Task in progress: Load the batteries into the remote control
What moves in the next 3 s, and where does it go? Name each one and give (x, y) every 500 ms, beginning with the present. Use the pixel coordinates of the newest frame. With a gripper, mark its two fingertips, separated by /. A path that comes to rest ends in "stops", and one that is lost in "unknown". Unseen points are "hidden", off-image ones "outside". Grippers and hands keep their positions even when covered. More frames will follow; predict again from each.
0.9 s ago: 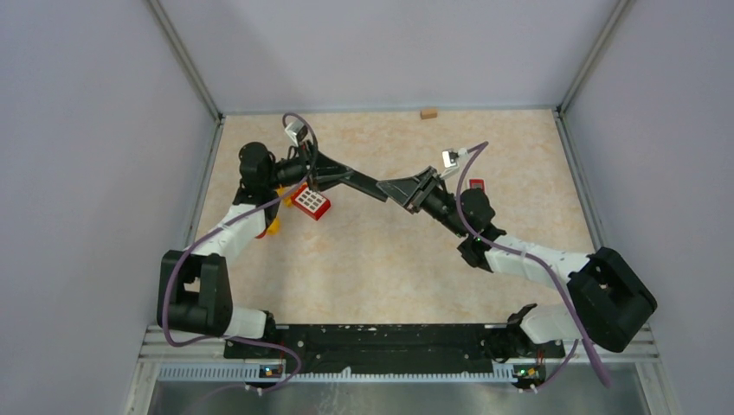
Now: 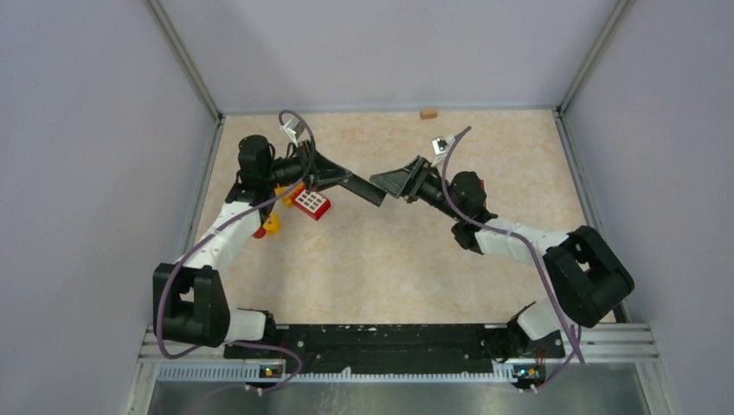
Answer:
black remote control: (356, 185) (351, 187) (347, 189) (349, 185) hidden (445, 196) (445, 196)
robot's left gripper: (351, 175)/(351, 173) (346, 189)/(347, 188) (344, 191)/(344, 192) (310, 171)/(332, 172) (292, 172)/(319, 169) (287, 181)/(314, 176) (255, 186)/(287, 177)
robot's right gripper: (371, 176)/(380, 178) (370, 199)/(377, 183) (349, 215)/(349, 214) (379, 190)/(381, 189) (446, 208)/(449, 207) (439, 207)/(453, 202) (448, 175)/(485, 175)

